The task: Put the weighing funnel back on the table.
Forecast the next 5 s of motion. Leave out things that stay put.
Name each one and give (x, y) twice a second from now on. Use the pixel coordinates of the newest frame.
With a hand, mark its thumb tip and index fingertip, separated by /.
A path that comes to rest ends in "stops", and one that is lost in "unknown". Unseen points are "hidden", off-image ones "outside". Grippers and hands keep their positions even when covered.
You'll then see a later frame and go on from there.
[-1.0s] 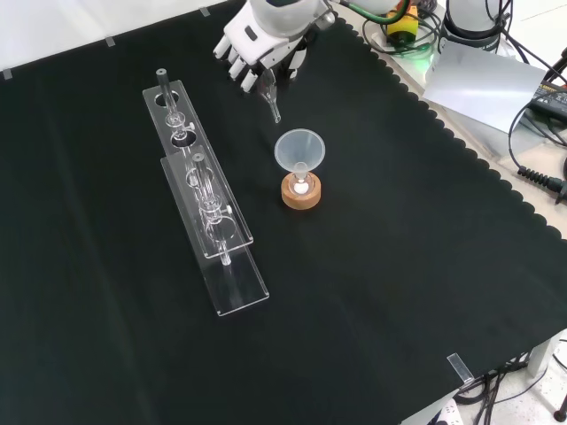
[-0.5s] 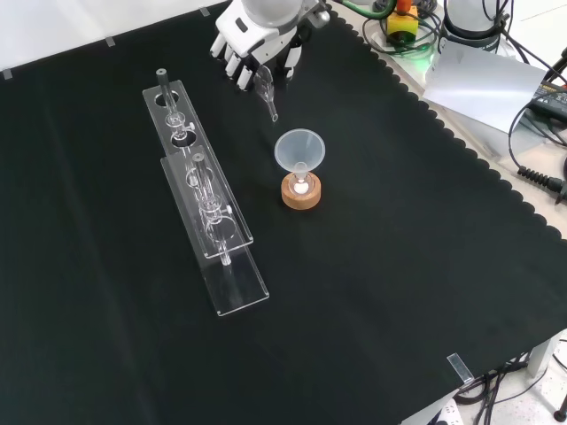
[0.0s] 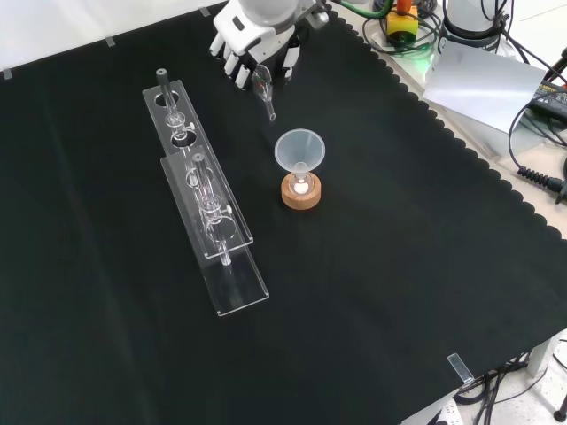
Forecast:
glass weighing funnel: (263, 89) (255, 87) (251, 92) (248, 99) (249, 109) (251, 119) (250, 128) (250, 133) (250, 138) (251, 142) (250, 145)
white five-fingered robot hand: (285, 81)/(242, 89) (276, 80)/(234, 87) (271, 85)/(231, 91) (269, 93)/(229, 98) (269, 103)/(230, 108) (269, 112)/(231, 117) (268, 121)/(230, 127) (268, 126)/(230, 132) (268, 131)/(231, 137) (269, 135)/(232, 142) (269, 137)/(231, 145)

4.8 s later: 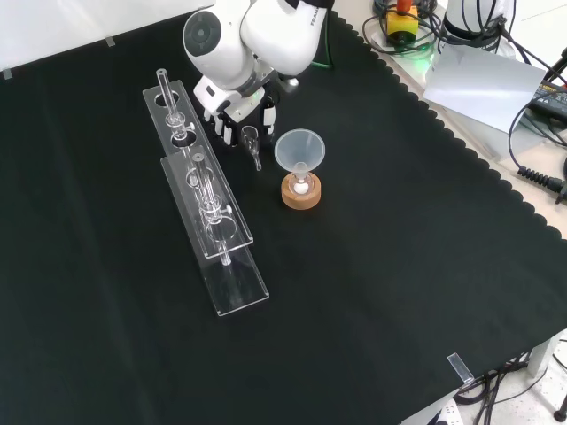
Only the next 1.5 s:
white five-fingered robot hand: (269, 138)/(233, 146) (267, 136)/(228, 144) (265, 134)/(223, 143) (264, 133)/(220, 142)

